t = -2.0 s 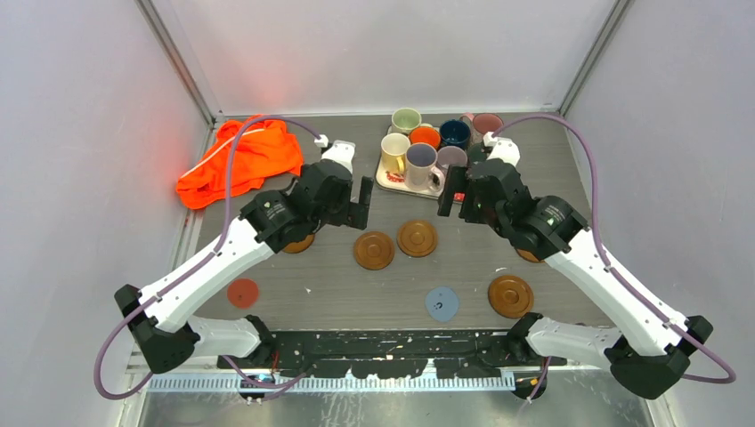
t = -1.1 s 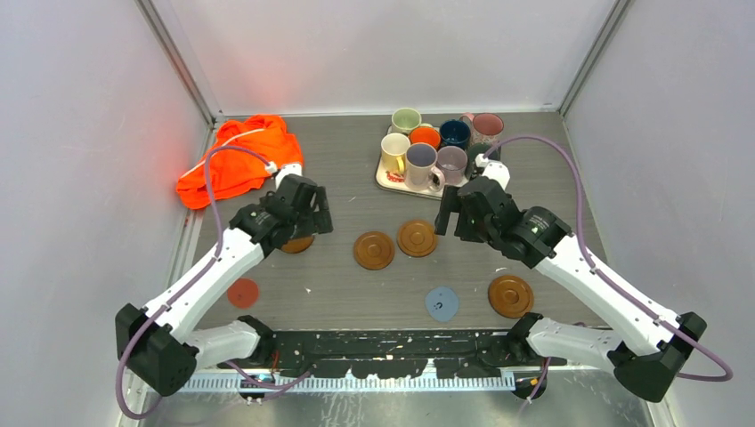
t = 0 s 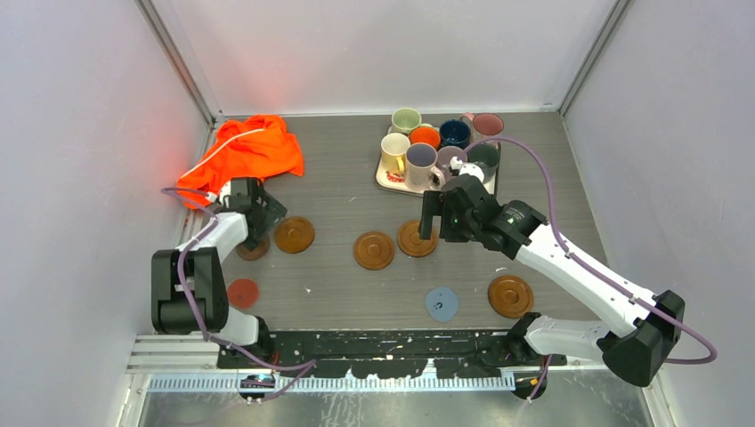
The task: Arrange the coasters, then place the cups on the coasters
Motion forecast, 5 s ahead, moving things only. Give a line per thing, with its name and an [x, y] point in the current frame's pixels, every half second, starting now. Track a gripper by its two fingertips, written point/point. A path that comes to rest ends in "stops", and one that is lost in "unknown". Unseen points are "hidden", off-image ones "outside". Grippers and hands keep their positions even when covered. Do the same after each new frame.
dark brown wooden coaster: [252, 244] [248, 237] [235, 231] [223, 234] [218, 236] hidden hidden hidden hidden hidden hidden
brown ridged wooden coaster: [295, 235] [295, 235] [295, 235] [295, 235] [295, 235] [295, 235] [295, 235] [285, 235] [274, 235] [272, 237] [268, 239]
robot's left gripper: [259, 240]/[281, 215] [239, 228]/[256, 201] [222, 233]/[238, 205] [210, 244]/[227, 217] [235, 217]/[258, 193] [288, 218]/[314, 199] [293, 229]/[319, 210] [285, 230]/[310, 210] [268, 232]/[290, 209] [265, 239]/[287, 215] [261, 240]/[282, 216]

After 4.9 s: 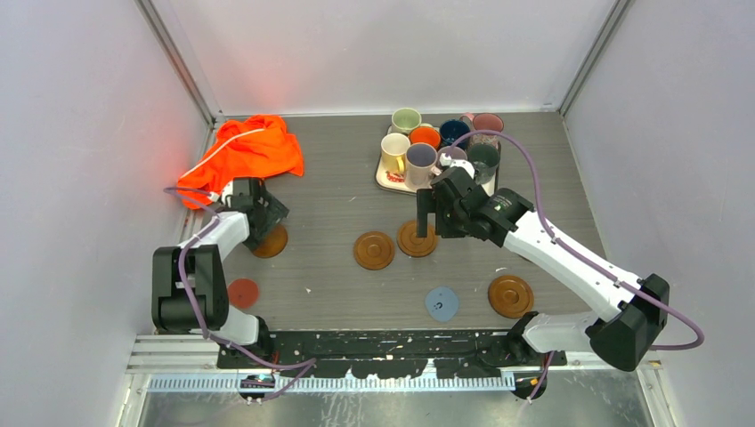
brown ridged wooden coaster: [374, 250] [374, 250] [374, 250] [374, 250] [374, 250] [360, 248] [341, 244] [323, 241] [315, 240] stops
robot's left gripper: [261, 240]/[282, 216] [260, 235]/[284, 212] [299, 219]/[328, 203] [356, 237]/[389, 232] [375, 252]/[408, 251] [367, 248]/[400, 245] [338, 243]/[370, 236] [316, 239]/[347, 228] [308, 236]/[338, 225] [312, 231]/[342, 221] [346, 218]/[378, 213]
robot's right gripper: [419, 229]/[456, 228] [421, 227]/[457, 225] [425, 223]/[462, 222] [433, 214]/[471, 216] [434, 212]/[472, 216] [434, 212]/[472, 216] [431, 213]/[469, 216] [428, 215]/[465, 217] [427, 216]/[464, 218] [427, 216]/[465, 218] [433, 214]/[471, 216]

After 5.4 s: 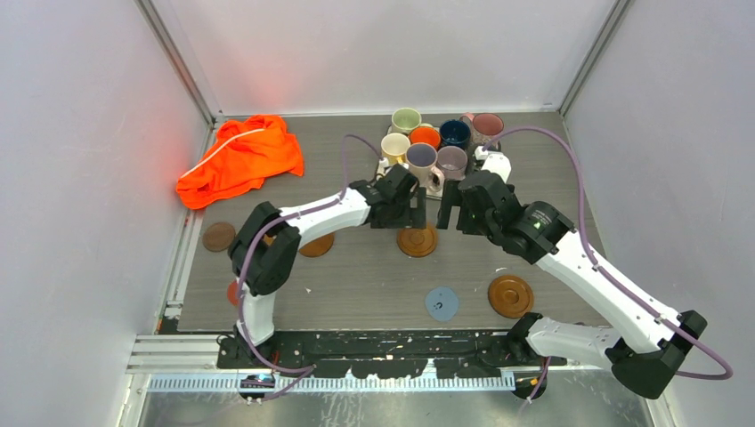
brown ridged wooden coaster: [416, 237] [416, 237] [412, 240] [396, 243] [383, 242] [373, 239] [367, 237] stops
robot's left gripper: [391, 226]/[423, 226] [416, 237]/[448, 240] [410, 239]/[443, 241] [391, 241]/[423, 241] [377, 239]/[409, 236] [369, 234]/[400, 230] [360, 234]/[392, 230] [359, 234]/[391, 231] [362, 229]/[394, 227] [355, 228]/[388, 226] [346, 239]/[379, 239]
robot's right gripper: [440, 214]/[479, 217] [443, 214]/[482, 217] [444, 214]/[483, 217] [439, 213]/[478, 217] [434, 213]/[473, 216] [434, 213]/[472, 216] [433, 213]/[472, 216] [433, 213]/[472, 216] [442, 214]/[481, 219] [468, 233]/[504, 249] [482, 266]/[508, 292]

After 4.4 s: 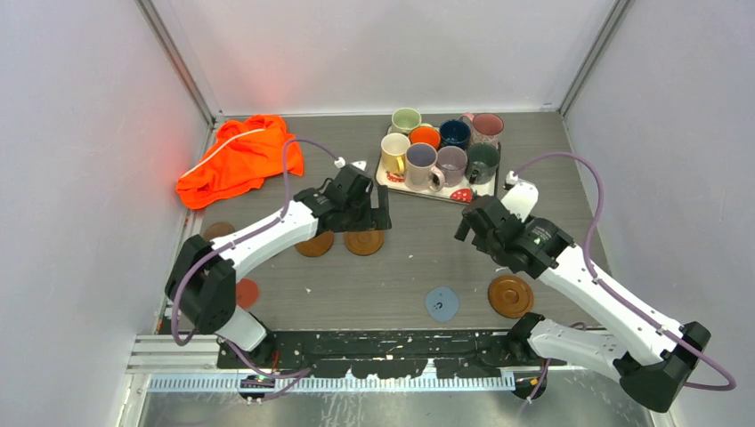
brown ridged wooden coaster: [510, 296] [510, 296] [510, 296] [502, 290] [494, 284] [482, 274] [449, 252] [427, 241] [423, 239] stops
robot's left gripper: [356, 226]/[389, 224] [347, 237]/[380, 237] [344, 242]/[376, 242] [344, 242]/[377, 242] [344, 242]/[376, 242] [341, 240]/[374, 240] [332, 237]/[365, 236] [326, 237]/[359, 236] stops
robot's right gripper: [465, 229]/[502, 243] [482, 262]/[508, 287] [479, 265]/[501, 294] [484, 264]/[506, 293] [477, 258]/[499, 285] [452, 246]/[478, 268] [416, 228]/[443, 246] [394, 218]/[421, 234] [388, 214]/[414, 230] [398, 207]/[427, 223] [456, 204]/[482, 227]

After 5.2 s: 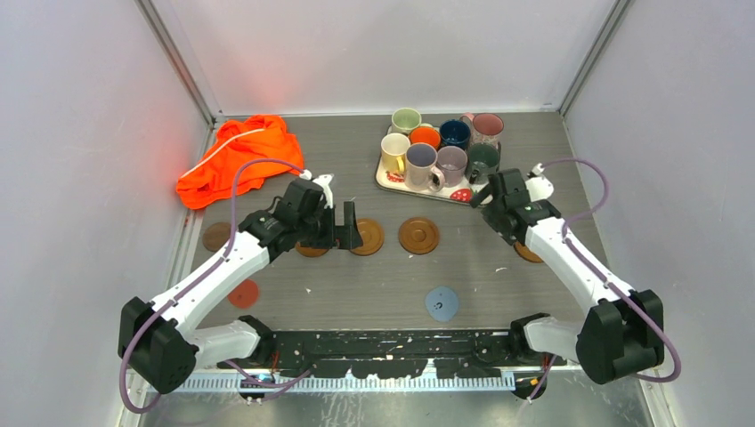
brown ridged wooden coaster: [534, 243] [534, 243] [533, 242] [532, 242] [508, 237] [490, 235] [478, 235] [473, 236] [471, 236] hidden hidden
robot's right gripper: [478, 205]/[502, 230] [519, 204]/[536, 233] [520, 211]/[535, 240] [517, 207]/[530, 236] [489, 203]/[502, 231] [466, 203]/[480, 231] [457, 204]/[472, 232] [452, 208]/[468, 235] [457, 199]/[478, 224] [435, 244]/[468, 257] [431, 287]/[468, 291]

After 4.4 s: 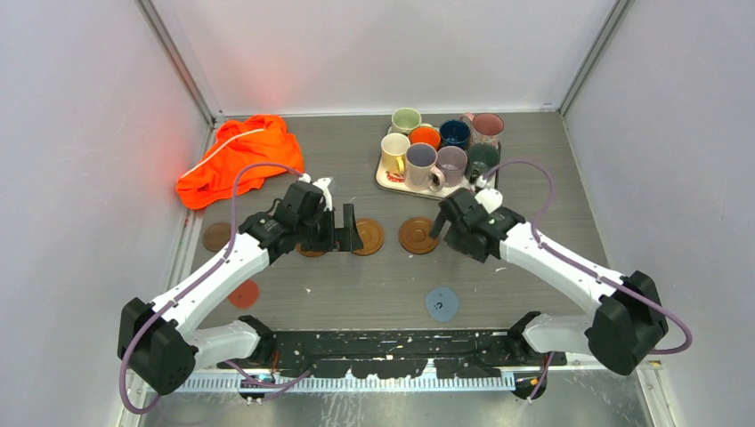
robot's right gripper: [437, 234]/[469, 250] [432, 281]/[468, 287] [425, 303]/[461, 304] [422, 306]/[456, 307] [433, 296]/[461, 304] [444, 284]/[475, 299] [425, 292]/[460, 297] [424, 292]/[459, 301] [428, 288]/[460, 300] [413, 280]/[448, 287] [393, 300]/[427, 305]

